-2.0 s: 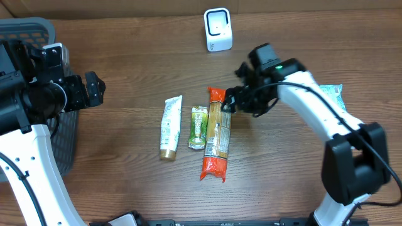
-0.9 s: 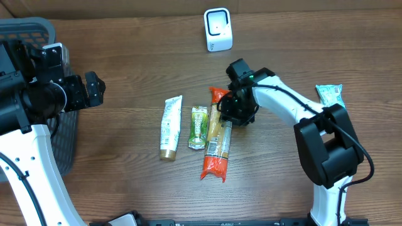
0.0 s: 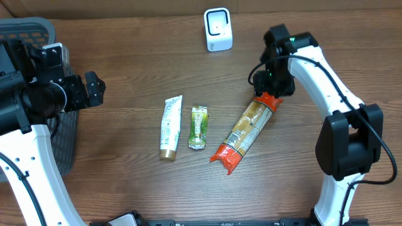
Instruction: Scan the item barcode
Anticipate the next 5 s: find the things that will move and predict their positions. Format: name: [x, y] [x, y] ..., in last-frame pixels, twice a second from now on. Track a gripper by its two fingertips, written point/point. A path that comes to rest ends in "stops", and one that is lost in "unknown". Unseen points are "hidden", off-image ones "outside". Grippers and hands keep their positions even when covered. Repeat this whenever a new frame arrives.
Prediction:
spaghetti pack with orange ends: [246, 132] [246, 132] [246, 132] [257, 134] [261, 132] stops
robot's right gripper: [256, 97]/[273, 96] [234, 116]/[252, 107] [247, 99]/[263, 94] [272, 112]/[289, 113] [266, 94]/[285, 96] [246, 126]/[267, 119] [235, 163]/[250, 152] [232, 170]/[248, 154] [239, 134]/[260, 122] [245, 126]/[267, 117] [245, 138]/[266, 128]

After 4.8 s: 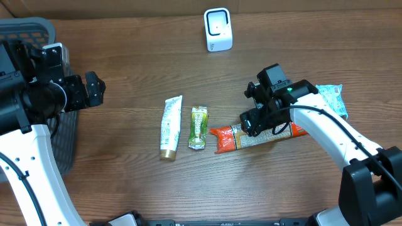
spaghetti pack with orange ends: [260, 132] [260, 132] [258, 129] [257, 116] [256, 105] [257, 109] [261, 126] [260, 136] [259, 144] stops
robot's right gripper: [244, 130]/[266, 121] [244, 150]/[263, 141] [241, 150]/[259, 141] [247, 119]/[266, 116] [255, 65]/[277, 62] [261, 76]/[283, 75] [269, 111]/[293, 109] [264, 122]/[290, 120] [234, 136]/[253, 124] [223, 176]/[238, 156] [221, 183]/[231, 166]

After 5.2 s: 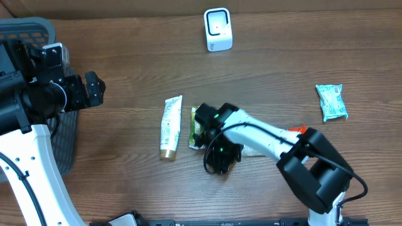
spaghetti pack with orange ends: [259, 143] [276, 126] [283, 119] [283, 119] [280, 118] [276, 115] [285, 117] [279, 121] [263, 124] stops
robot's right gripper: [219, 173]/[228, 159] [236, 122]/[255, 112] [249, 92]/[271, 88] [276, 106]/[299, 110] [276, 126]/[298, 130] [277, 128]/[279, 129] [282, 128]/[285, 128] [289, 132]/[292, 132] [257, 139]/[273, 134] [250, 129]/[273, 124] [262, 116]/[288, 116]

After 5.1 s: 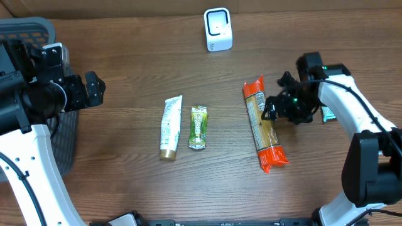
spaghetti pack with orange ends: [263, 124] [259, 124] [264, 122] [295, 105] [270, 110] [270, 110] [270, 110] [270, 109] [265, 102] [253, 88] [248, 79]
robot's right gripper: [262, 119]/[285, 120] [259, 133]/[266, 133] [268, 129]/[269, 129] [294, 118]/[295, 118] [256, 125]/[273, 118] [264, 106]/[292, 105] [258, 121]/[287, 118] [264, 128]/[282, 125] [263, 126]/[268, 125] [240, 114]/[243, 113] [245, 100]/[247, 99]

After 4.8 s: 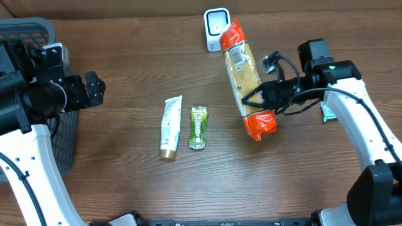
spaghetti pack with orange ends: [246, 80] [251, 77] [253, 19] [240, 21] [241, 27] [241, 28] [239, 33] [319, 25] [383, 98] [361, 117] [361, 117]
teal packet: [331, 102] [331, 102] hidden [331, 102] [331, 102] [331, 102] [331, 102] [331, 102] [331, 102] [329, 96] [322, 88]
robot's right gripper: [244, 101]/[246, 101] [248, 96]/[251, 95] [249, 33]/[255, 32] [245, 38]/[249, 34] [250, 39]/[253, 36] [252, 41]/[255, 38] [252, 50]/[256, 47] [323, 40]/[331, 41] [365, 99]/[368, 104] [343, 104]/[358, 129] [342, 92]/[364, 115]

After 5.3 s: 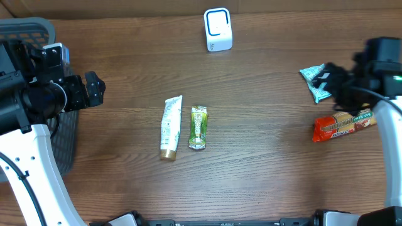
green pouch: [199, 127] [199, 127] [199, 127] [200, 128] [203, 128] [203, 128] [209, 127] [238, 119] [255, 115] [250, 117] [250, 117]
robot's right gripper: [305, 83]/[331, 99] [229, 100]/[256, 103] [196, 118]/[219, 119] [194, 134]/[206, 134] [216, 122]/[231, 119] [200, 129]/[215, 124] [212, 134]/[214, 134] [253, 115]/[253, 115] [254, 126]/[258, 125] [226, 132]/[245, 122] [240, 106]/[265, 98]

